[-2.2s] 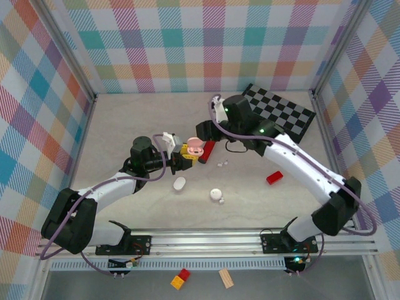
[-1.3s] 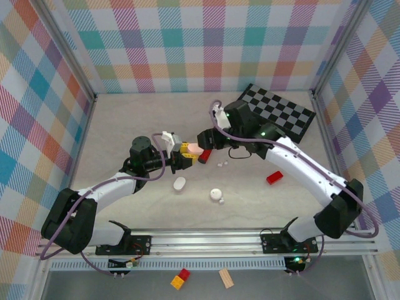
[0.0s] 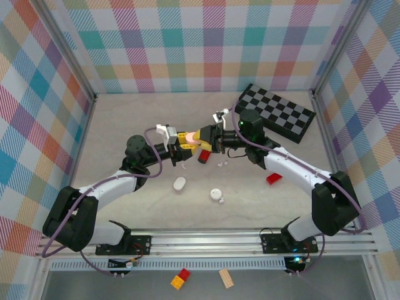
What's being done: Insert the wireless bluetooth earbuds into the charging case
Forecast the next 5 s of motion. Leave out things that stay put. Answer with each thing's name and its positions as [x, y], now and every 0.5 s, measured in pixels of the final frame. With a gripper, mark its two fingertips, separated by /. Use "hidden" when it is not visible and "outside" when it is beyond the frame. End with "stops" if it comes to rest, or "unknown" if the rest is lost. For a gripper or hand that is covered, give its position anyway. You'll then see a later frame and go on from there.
pink charging case: [193, 138] [193, 138] [207, 141] [222, 143] [232, 145] stops
white oval charging case: [179, 184] [179, 184] [179, 184] [179, 184] [179, 184] [179, 184] [179, 184] [179, 184] [179, 184] [181, 181] [190, 166]
robot's left gripper: [195, 138]/[197, 145] [194, 137]/[198, 148] [197, 143]/[204, 162] [202, 152]/[211, 171] [197, 152]/[208, 169] [171, 152]/[191, 160] [169, 167]/[190, 174] [172, 178]/[188, 184] [177, 181]/[187, 185] [177, 182]/[185, 185] [189, 160]/[198, 161]
robot's right gripper: [194, 138]/[196, 143] [194, 139]/[195, 142] [212, 140]/[214, 143] [228, 145]/[231, 148] [228, 139]/[235, 146] [239, 136]/[250, 145] [243, 137]/[255, 145] [245, 145]/[257, 152] [245, 146]/[257, 153] [246, 144]/[259, 151] [236, 155]/[248, 156]

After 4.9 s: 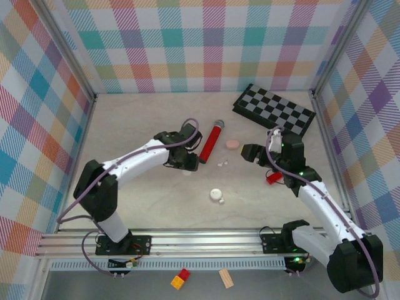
white oval charging case: [187, 169] [202, 157] [211, 149] [210, 149] [210, 150] [209, 152] [209, 154] [211, 153] [216, 143] [223, 136] [222, 136]
robot's left gripper: [185, 166]/[193, 167] [205, 148]/[212, 146] [207, 148]/[214, 144] [207, 148]/[214, 144] [197, 141]/[211, 133] [200, 147]/[207, 151] [206, 151]/[209, 154] [208, 152]/[209, 153] [212, 144]/[214, 142] [220, 136]/[221, 134] [220, 139]/[221, 136]
robot's right gripper: [241, 149]/[253, 152] [214, 165]/[224, 163] [210, 156]/[218, 153] [209, 150]/[213, 149] [211, 153]/[214, 152] [209, 154]/[210, 153] [210, 158]/[210, 156] [210, 158]/[210, 155] [222, 144]/[224, 146] [226, 136]/[226, 138] [226, 135]/[226, 137]

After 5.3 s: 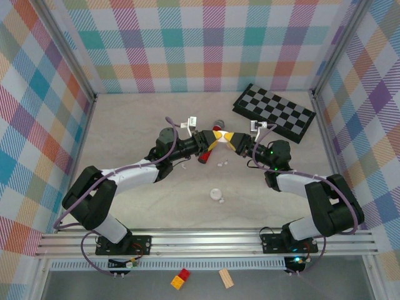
robot's left gripper: [220, 139]/[221, 136] [215, 139]/[221, 131] [205, 128]/[215, 138] [216, 133]/[222, 151] [222, 132]/[226, 147] [225, 133]/[228, 146] [225, 134]/[228, 145] [227, 133]/[230, 144] stops

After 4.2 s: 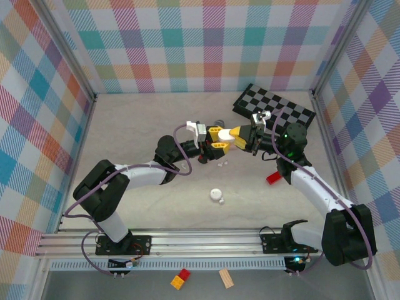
white oval charging case: [226, 136] [227, 136] [227, 136] [226, 142] [226, 145] [225, 146] [225, 147] [226, 148] [226, 147] [226, 145] [224, 144]
robot's left gripper: [228, 133]/[231, 144] [228, 134]/[231, 143] [228, 135]/[230, 142] [227, 143]/[228, 150] [227, 146]/[227, 153] [227, 146]/[227, 153] [227, 149]/[227, 156] stops
robot's right gripper: [230, 133]/[230, 136] [230, 133]/[230, 136] [231, 132]/[230, 140] [235, 140]/[244, 138] [231, 152]/[243, 143] [232, 147]/[246, 138] [227, 152]/[239, 140] [226, 151]/[238, 139] [224, 151]/[237, 138] [226, 143]/[241, 130] [224, 142]/[238, 129]

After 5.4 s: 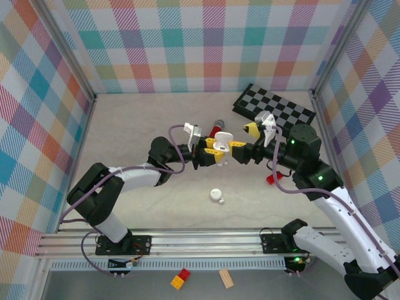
white oval charging case: [223, 142] [212, 141] [203, 140] [200, 138] [199, 137] [196, 136] [188, 135] [177, 134] [166, 133] [152, 127] [148, 125]
robot's left gripper: [223, 146]/[223, 153] [210, 144]/[212, 151] [203, 144]/[205, 150] [201, 142]/[203, 148] [199, 140]/[202, 146] [198, 141]/[200, 147] [194, 141]/[196, 146] [190, 141]/[193, 146] [167, 137]/[171, 141] [151, 131]/[156, 133] [149, 130]/[154, 133]
robot's right gripper: [230, 142]/[243, 128] [238, 139]/[251, 137] [228, 155]/[240, 158] [221, 160]/[231, 164] [217, 154]/[226, 157] [212, 153]/[222, 155] [210, 161]/[221, 162] [212, 162]/[222, 162] [214, 164]/[223, 162] stops

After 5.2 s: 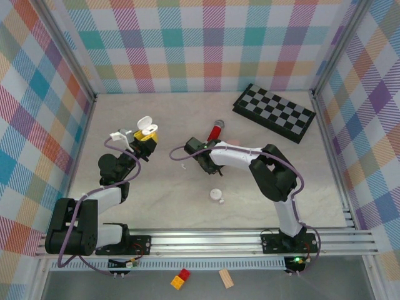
white oval charging case: [148, 125] [148, 125] [149, 126] [152, 127] [168, 132] [184, 139] [195, 141] [206, 141] [213, 141] stops
white earbud: hidden hidden hidden hidden hidden [226, 162] [226, 158] [224, 150] [216, 144] [213, 144] [212, 144]
robot's left gripper: [149, 130]/[154, 133] [149, 130]/[154, 133] [150, 131]/[155, 133] [152, 131]/[156, 134] [172, 138]/[176, 142] [185, 143]/[189, 149] [195, 144]/[199, 150] [206, 143]/[211, 150] [213, 143]/[217, 149] stops
robot's right gripper: [216, 166]/[221, 162] [217, 167]/[221, 164] [218, 167]/[220, 164] [219, 163]/[222, 161] [222, 161]/[226, 161] [226, 159]/[228, 161] [226, 155]/[227, 156] [224, 145]/[226, 146] [215, 142]/[217, 143] [213, 141]/[215, 142] [210, 143]/[213, 143]

